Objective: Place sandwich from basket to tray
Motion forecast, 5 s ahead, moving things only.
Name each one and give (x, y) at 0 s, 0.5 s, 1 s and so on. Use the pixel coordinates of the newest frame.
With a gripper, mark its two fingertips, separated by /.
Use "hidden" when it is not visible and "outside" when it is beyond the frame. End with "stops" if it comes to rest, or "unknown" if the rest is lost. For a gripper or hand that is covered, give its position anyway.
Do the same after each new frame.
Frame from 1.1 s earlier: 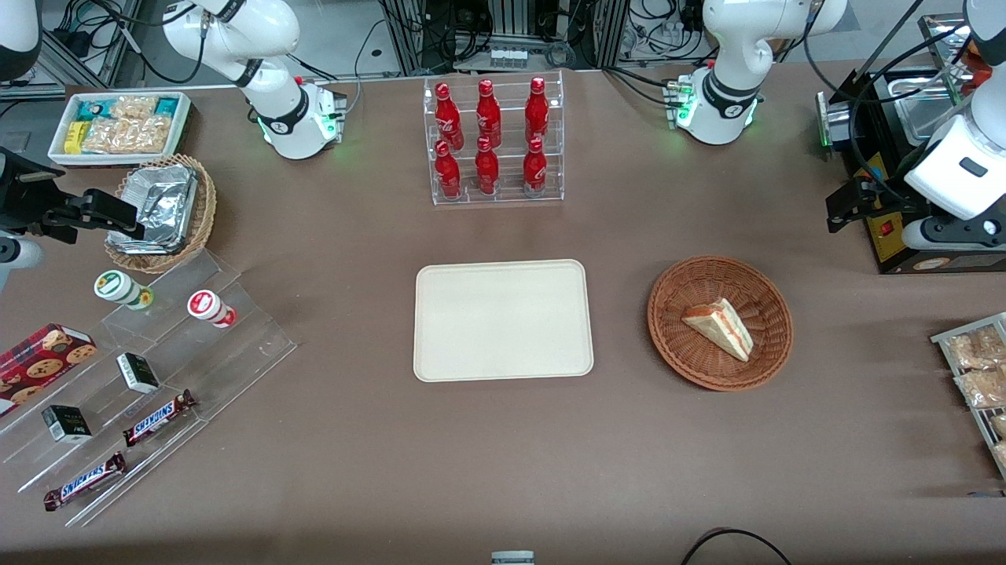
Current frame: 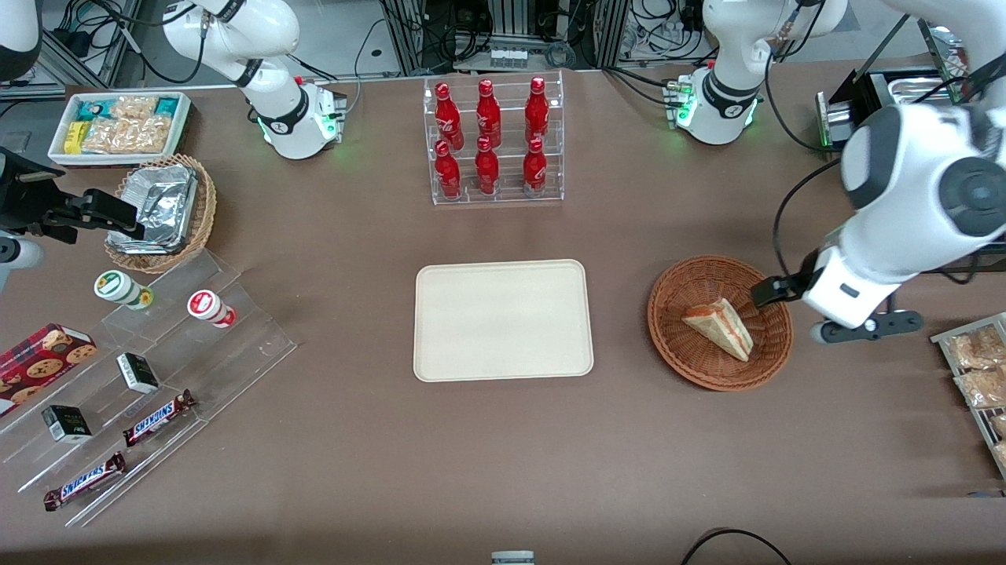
triangular sandwich: (720, 328) (720, 328) (720, 328) (720, 328) (720, 328) (726, 327) (668, 327) (575, 322) (527, 320) (506, 323) (498, 325)
gripper: (760, 304)/(813, 294) (732, 326)/(767, 298) (716, 324)/(741, 293) (710, 326)/(734, 295) (705, 325)/(725, 300) (720, 320)/(727, 311) (678, 303)/(685, 298) (557, 289)/(564, 287) (497, 296)/(504, 295) (494, 301)/(501, 301) (485, 305)/(507, 304)

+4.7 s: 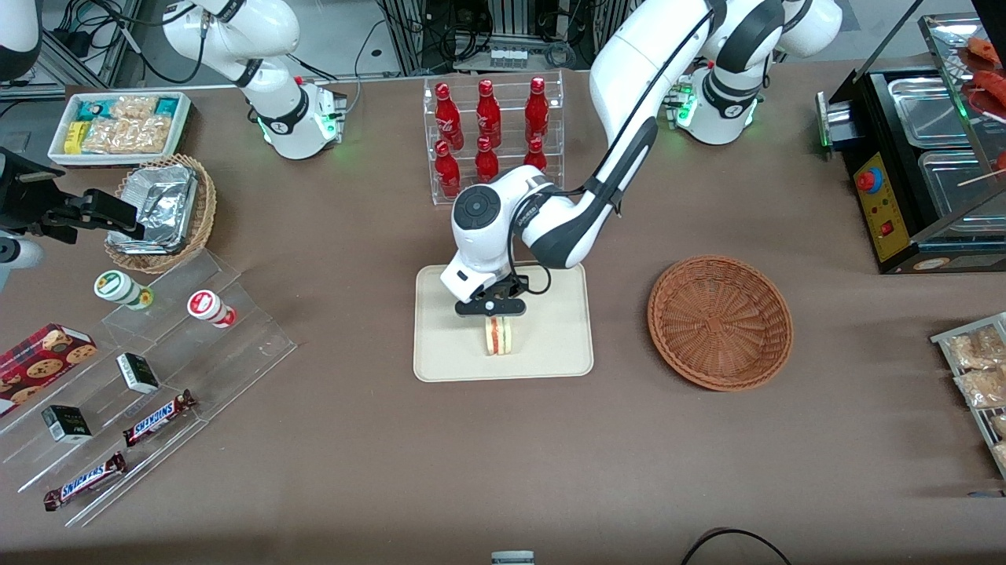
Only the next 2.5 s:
gripper: (495, 302)/(501, 302) (474, 305)/(508, 303) (495, 297)/(545, 286) (622, 293)/(675, 273) (759, 267)/(819, 253) (846, 234)/(909, 228)

